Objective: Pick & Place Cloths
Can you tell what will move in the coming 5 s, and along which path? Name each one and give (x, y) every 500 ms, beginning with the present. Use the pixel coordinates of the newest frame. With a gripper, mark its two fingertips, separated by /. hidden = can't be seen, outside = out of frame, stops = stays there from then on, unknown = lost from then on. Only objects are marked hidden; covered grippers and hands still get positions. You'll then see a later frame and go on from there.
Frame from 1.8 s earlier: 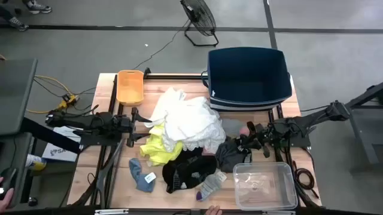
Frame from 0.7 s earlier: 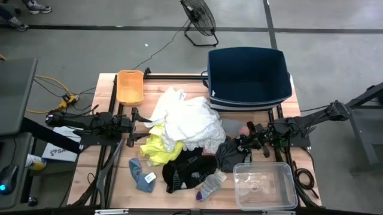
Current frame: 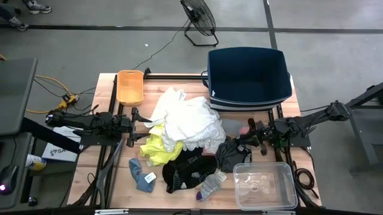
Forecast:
robot's right gripper: (239, 142)/(238, 140) (240, 123)/(239, 122) (237, 120)/(237, 120) (235, 125)/(235, 125) (243, 145)/(243, 145) (242, 146)/(242, 146) (241, 146)/(241, 146) (238, 148)/(248, 145) (226, 152)/(237, 149) (228, 156)/(239, 151) (230, 155)/(237, 151)

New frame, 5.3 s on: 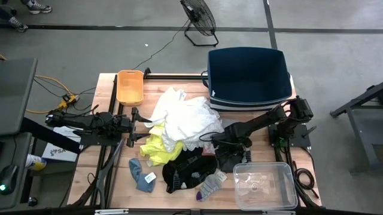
dark gray underwear: (233, 154) (232, 152) (233, 147) (240, 147) (251, 159) (261, 174) (267, 184) (266, 188) (265, 187) (262, 186) (259, 185)
robot's right gripper: (232, 154)/(234, 153) (229, 150)/(229, 150) (231, 143)/(232, 143) (240, 140)/(241, 140) (252, 156)/(252, 156) (261, 168)/(262, 168) (270, 182)/(270, 182) (274, 194)/(275, 194) (266, 185)/(266, 185) (260, 180)/(261, 180) (259, 180)/(259, 180)

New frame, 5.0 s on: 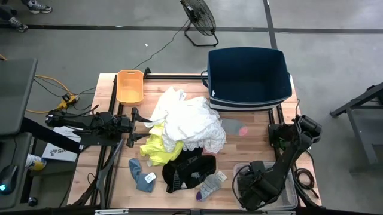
robot's right gripper: (259, 180)/(259, 180) (265, 184)/(266, 184) (261, 185)/(264, 185) (257, 184)/(264, 183) (257, 181)/(271, 180) (241, 161)/(252, 159) (209, 139)/(217, 132) (192, 131)/(195, 118) (188, 132)/(188, 119) (195, 136)/(193, 125) (197, 138)/(195, 127)

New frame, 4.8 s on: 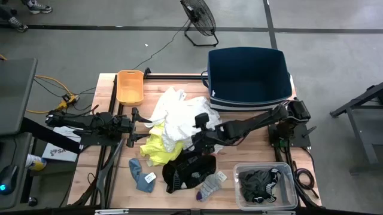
large white garment: (193, 124) (193, 124) (193, 125) (193, 125) (191, 125) (190, 123) (188, 119) (185, 103) (192, 81) (211, 55) (239, 45)
robot's right gripper: (197, 137)/(194, 126) (198, 136)/(196, 124) (195, 135)/(194, 121) (194, 136)/(193, 125) (192, 132)/(193, 131) (184, 128)/(184, 128) (185, 110)/(185, 109) (189, 86)/(189, 86) (202, 61)/(202, 60) (231, 32)/(232, 31) (260, 17)/(261, 17)

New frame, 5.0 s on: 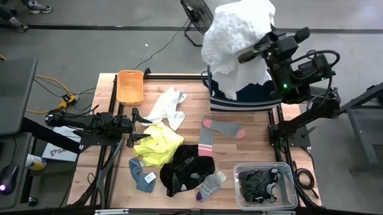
large white garment: (239, 45) (257, 47) (255, 50) (253, 55) (244, 66) (242, 76) (244, 83) (242, 86) (241, 87) stops
robot's right gripper: (260, 17)/(261, 17) (274, 14)/(275, 14) (272, 17)/(274, 17) (268, 29)/(269, 29) (255, 41)/(256, 41) (256, 56)/(257, 56) (250, 65)/(251, 65) (249, 70)/(250, 70) (246, 76)/(246, 76) (244, 78)/(245, 77) (244, 76)/(250, 75)

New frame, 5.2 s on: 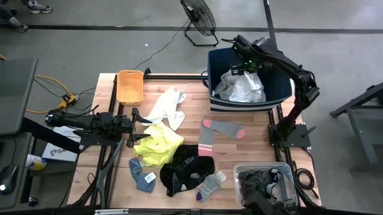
robot's left gripper: (152, 124)/(151, 135) (152, 124)/(151, 135) (152, 123)/(151, 135) (152, 125)/(150, 136) (152, 129)/(149, 140) (152, 132)/(150, 142) (155, 136)/(153, 146) (157, 134)/(155, 145) (158, 134)/(157, 144) (157, 138)/(157, 140) (158, 140)/(158, 141)
robot's right gripper: (244, 74)/(253, 73) (246, 74)/(256, 72) (235, 82)/(244, 79) (226, 89)/(235, 84) (223, 93)/(231, 88) stops

